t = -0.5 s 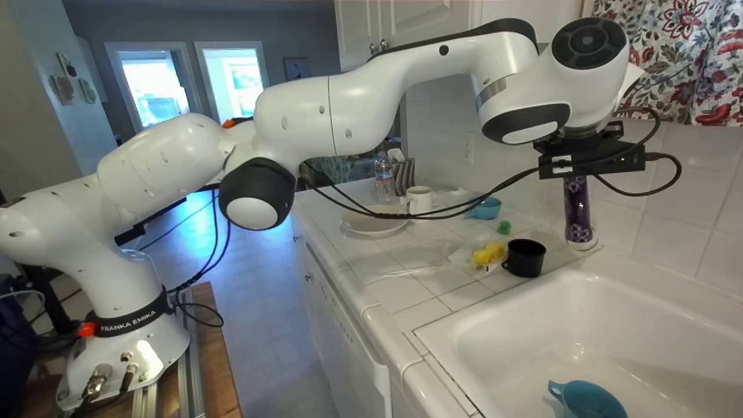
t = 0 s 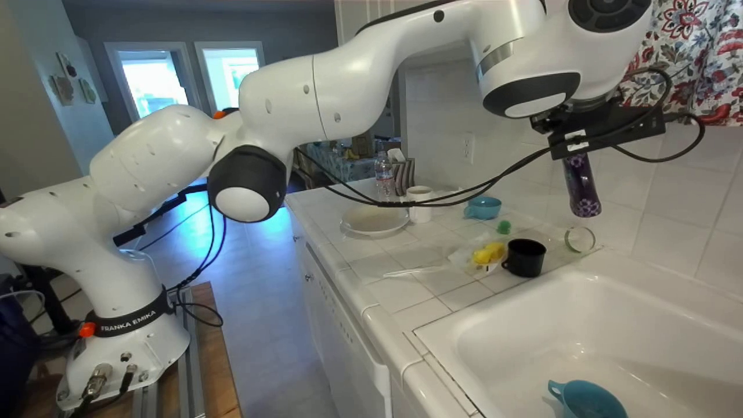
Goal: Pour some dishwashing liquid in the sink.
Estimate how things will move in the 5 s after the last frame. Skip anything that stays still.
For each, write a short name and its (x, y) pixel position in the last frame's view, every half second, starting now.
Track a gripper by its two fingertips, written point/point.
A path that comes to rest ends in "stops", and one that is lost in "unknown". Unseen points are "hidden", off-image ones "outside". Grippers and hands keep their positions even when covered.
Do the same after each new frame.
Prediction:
purple dish soap bottle: (578, 173) (564, 171) (549, 170) (539, 176) (528, 183) (527, 188) (526, 196) (523, 205) stops
gripper: (580, 129)/(558, 135) (571, 121)/(549, 127) (553, 134)/(533, 140) (531, 148)/(514, 153) (529, 153)/(512, 158) (530, 158)/(512, 163) (530, 166)/(512, 170) (528, 173)/(511, 176) stops

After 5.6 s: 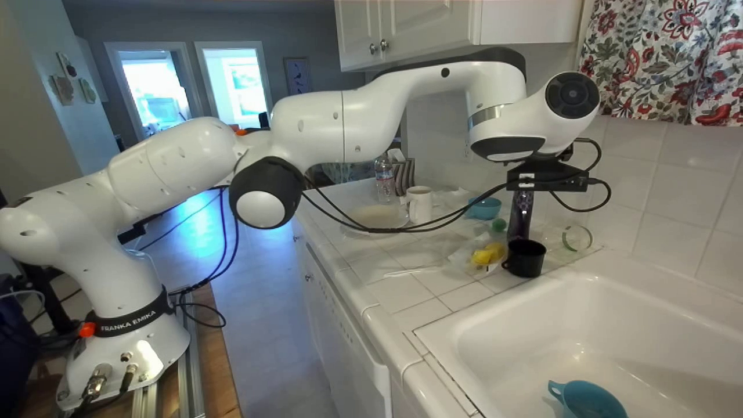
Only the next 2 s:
gripper: (546, 165)/(507, 165) (560, 164)/(517, 162) (554, 170)/(508, 162) (516, 185)/(475, 167) (510, 186)/(470, 166)

